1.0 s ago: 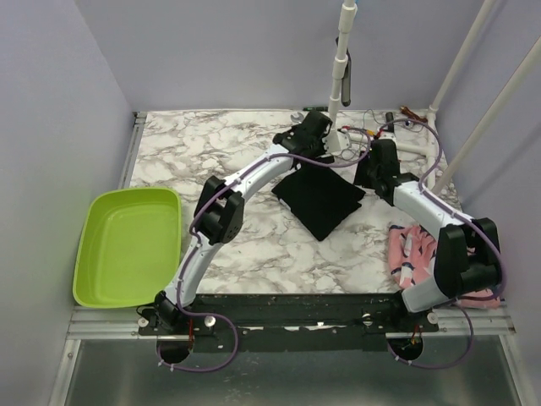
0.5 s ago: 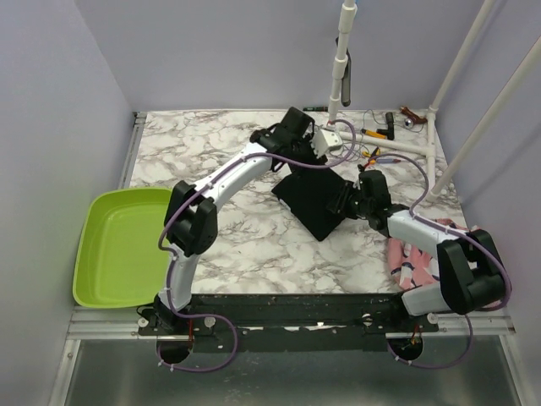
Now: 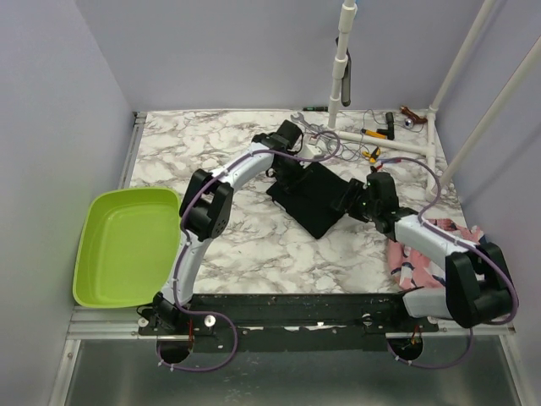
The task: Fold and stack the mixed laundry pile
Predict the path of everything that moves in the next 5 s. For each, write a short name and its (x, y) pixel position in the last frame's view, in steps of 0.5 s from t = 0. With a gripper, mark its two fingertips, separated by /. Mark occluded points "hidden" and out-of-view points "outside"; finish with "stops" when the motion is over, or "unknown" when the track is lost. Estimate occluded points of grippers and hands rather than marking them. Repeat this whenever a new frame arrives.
folded black garment: (314, 198) (313, 197) (314, 200) (308, 205) (308, 206) (318, 209) (332, 213) (374, 226) (410, 243) (425, 246) (429, 248)
robot's left gripper: (289, 186)/(295, 194) (274, 177)/(289, 188) (285, 204)/(287, 204) (283, 216)/(284, 216) (275, 218)/(283, 215) (266, 222)/(279, 218) (262, 199)/(275, 202) (257, 189)/(271, 202) stops
robot's right gripper: (333, 203)/(347, 209) (328, 208)/(346, 221) (327, 204)/(341, 215) (326, 211)/(330, 215) (329, 212)/(331, 213) (334, 214)/(336, 214) (351, 209)/(353, 208) (395, 215)/(397, 214) (432, 231)/(435, 229) (450, 236)/(453, 235) (459, 243)/(461, 241)

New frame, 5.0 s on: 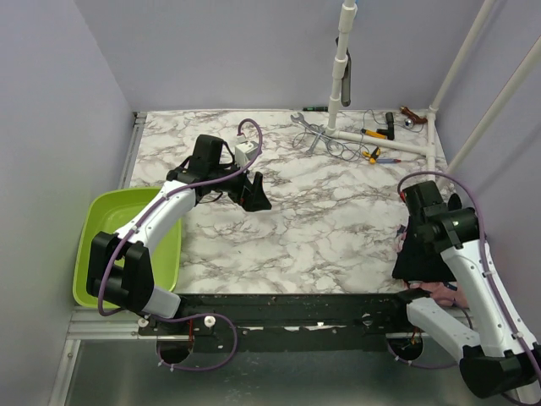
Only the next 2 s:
robot's left gripper: (257, 192)/(272, 206) (258, 193)/(272, 207) (256, 193)/(270, 208) (213, 174)/(235, 189) (187, 184)/(213, 194)
robot's right gripper: (459, 242)/(461, 241) (465, 234)/(489, 211) (417, 206)/(450, 194) (340, 193)/(365, 185) (350, 197)/(376, 194)

